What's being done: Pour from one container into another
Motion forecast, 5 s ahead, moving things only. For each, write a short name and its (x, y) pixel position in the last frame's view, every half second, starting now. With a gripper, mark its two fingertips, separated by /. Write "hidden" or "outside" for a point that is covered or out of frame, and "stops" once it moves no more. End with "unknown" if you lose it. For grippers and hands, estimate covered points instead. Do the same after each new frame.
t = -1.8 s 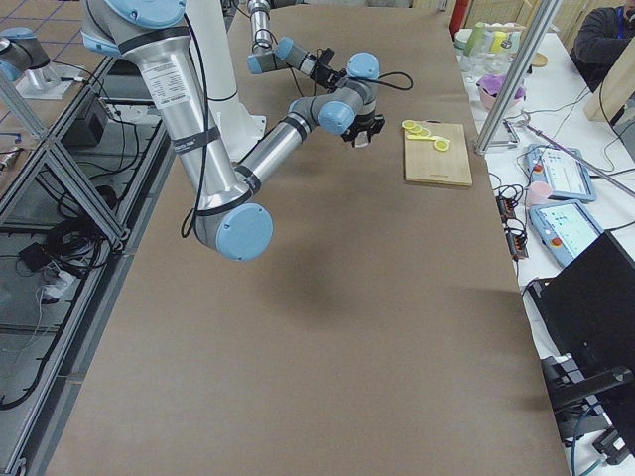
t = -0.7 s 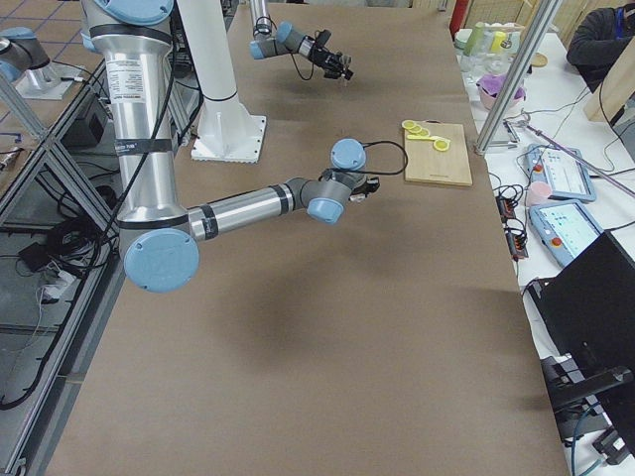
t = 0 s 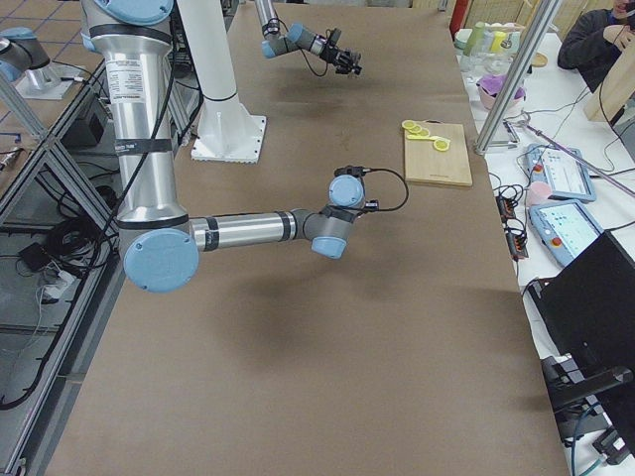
metal jigger: (353, 67) (362, 67) (370, 67) (376, 66) (379, 63) (380, 59) (377, 62) (373, 65) (370, 68) (366, 72) (363, 74)
robot's left gripper: (362, 70)/(361, 73) (371, 67)/(370, 70) (381, 66)/(380, 69) (383, 70)/(383, 73) (386, 62)/(386, 64) (385, 61)/(385, 64) (382, 65)/(382, 68) (378, 69)/(379, 72) (376, 70)/(377, 72) (372, 74)/(372, 76) (371, 75)/(371, 77)
robot's right gripper: (351, 213)/(365, 212) (349, 227)/(363, 226) (347, 230)/(361, 231) (346, 236)/(360, 237) (345, 240)/(359, 241) (344, 242)/(358, 243) (343, 244)/(357, 245) (340, 243)/(360, 244) stops

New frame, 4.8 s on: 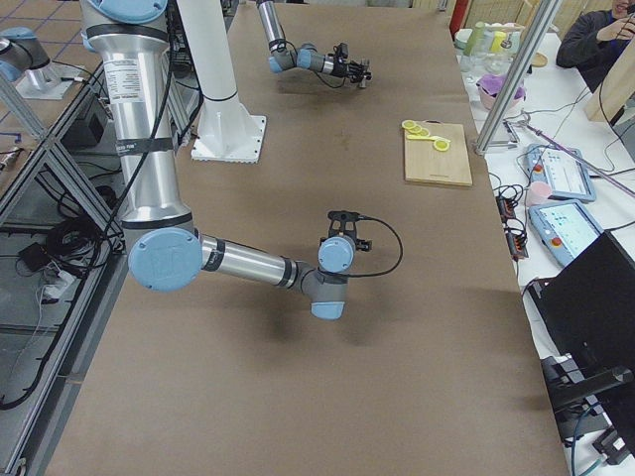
robot's left gripper: (371, 75)/(371, 77) (371, 75)/(371, 78) (369, 72)/(370, 80) (364, 67)/(365, 79) (351, 65)/(350, 77) (336, 58)/(334, 71) (330, 60)/(326, 71) (333, 55)/(327, 64) (336, 45)/(332, 52) (334, 37)/(334, 41) (332, 33)/(334, 38)
robot's right gripper: (335, 241)/(362, 242) (342, 243)/(370, 246) (366, 231)/(395, 240) (410, 213)/(436, 234) (449, 223)/(465, 253) (451, 255)/(456, 288) (420, 271)/(420, 303) (390, 275)/(386, 306) (358, 290)/(348, 323) (344, 299)/(332, 333) (345, 301)/(334, 335)

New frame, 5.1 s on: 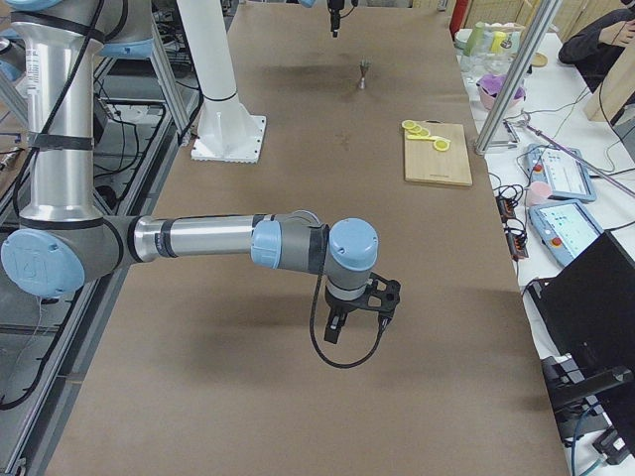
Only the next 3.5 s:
robot's left gripper: (332, 32)/(333, 37) (328, 22)/(326, 27) (335, 9)/(329, 17) outside outside stops

